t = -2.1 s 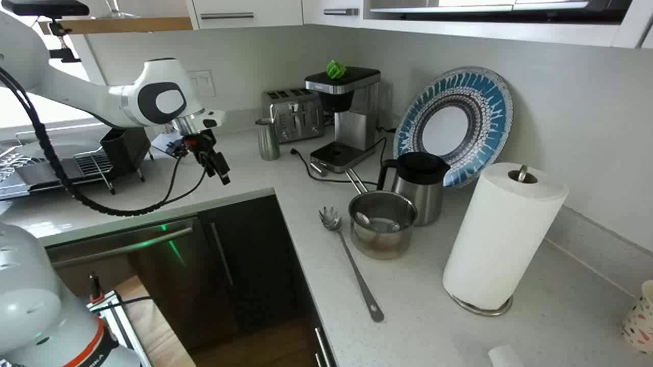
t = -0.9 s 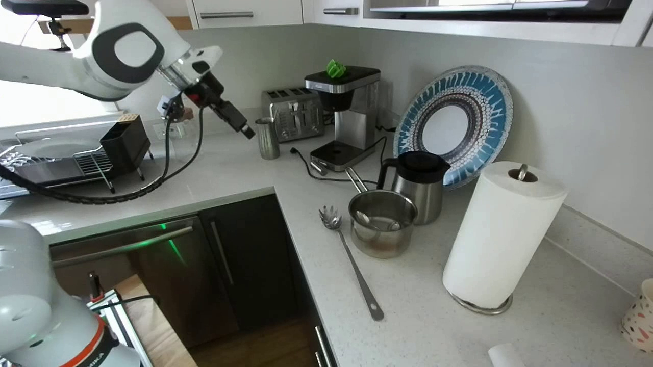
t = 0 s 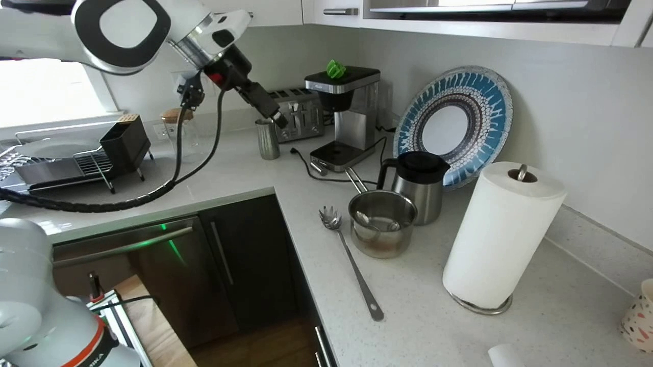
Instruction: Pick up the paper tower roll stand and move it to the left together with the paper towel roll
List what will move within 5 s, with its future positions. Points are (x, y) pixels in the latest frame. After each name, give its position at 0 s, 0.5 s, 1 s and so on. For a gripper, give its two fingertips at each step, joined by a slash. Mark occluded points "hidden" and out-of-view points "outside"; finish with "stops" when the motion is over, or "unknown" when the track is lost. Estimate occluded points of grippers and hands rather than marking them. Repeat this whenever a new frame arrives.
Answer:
gripper: (286, 127)/(271, 118) (327, 132)/(304, 116) (337, 126)/(314, 109) (388, 166)/(347, 141) (433, 161)/(385, 141) (477, 128)/(422, 120) (492, 136)/(436, 124) (518, 181)/(457, 157) (538, 189)/(478, 163) (534, 176)/(475, 153) (542, 186)/(483, 163)

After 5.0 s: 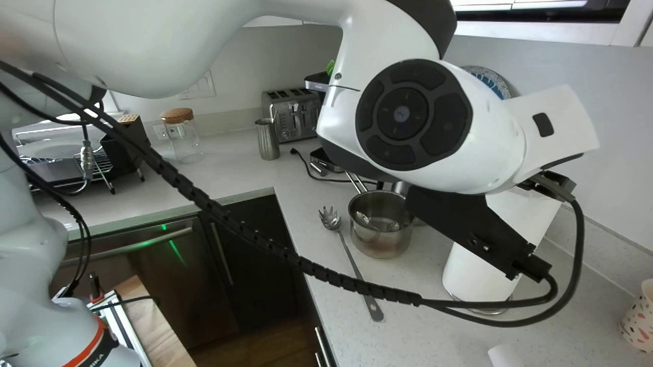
gripper: (542, 186)/(483, 163) (549, 196)/(504, 177) (539, 180)/(521, 174) (524, 170)/(524, 170) (511, 141)/(511, 141) (499, 158)/(480, 151) (519, 178)/(471, 153) (520, 175)/(467, 150) (544, 176)/(486, 155) (570, 185)/(509, 166) (560, 170)/(516, 161)

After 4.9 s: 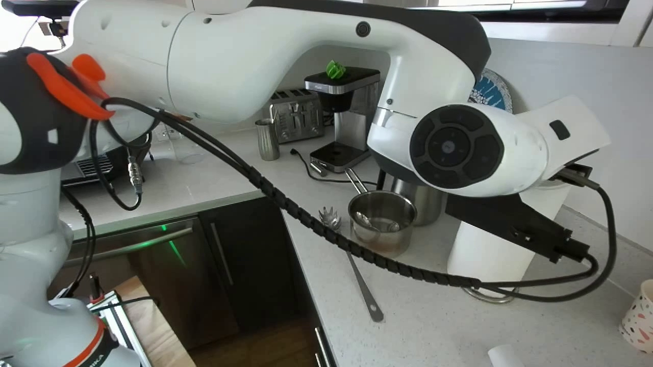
paper towel roll on metal stand: (509, 228) (510, 229) (500, 229) (469, 225) (442, 205) (424, 195) (376, 160) (338, 141) (328, 138) (324, 149) (282, 142)
gripper: (564, 173)/(514, 162) (543, 163)/(528, 160) (521, 159)/(514, 158) (479, 153)/(472, 152) (450, 125)/(443, 125) (429, 112)/(422, 113) (379, 77)/(373, 78) (330, 58)/(324, 59) (331, 59)/(326, 60) (326, 71)/(321, 72) (279, 80)/(275, 81)

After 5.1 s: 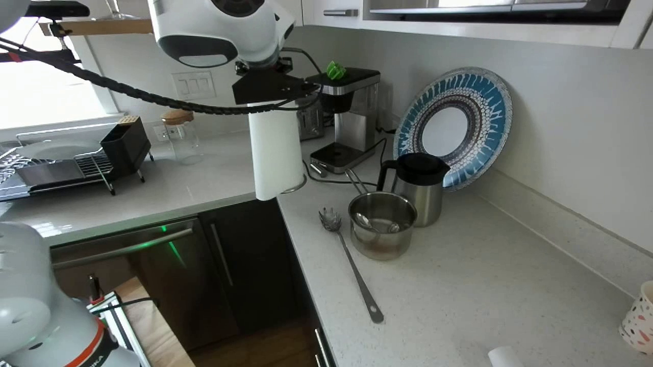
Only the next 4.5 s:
paper towel roll on metal stand: (276, 141) (246, 134) (237, 137) (240, 143) (239, 136) (234, 123) stops
gripper: (272, 80)/(268, 80) (233, 77)/(229, 78) (231, 77)/(228, 77) (234, 94)/(231, 94) (231, 84)/(228, 85) (227, 73)/(225, 74) (223, 77)/(221, 78) (225, 81)/(220, 82) (227, 57)/(211, 63) (225, 52)/(199, 54)

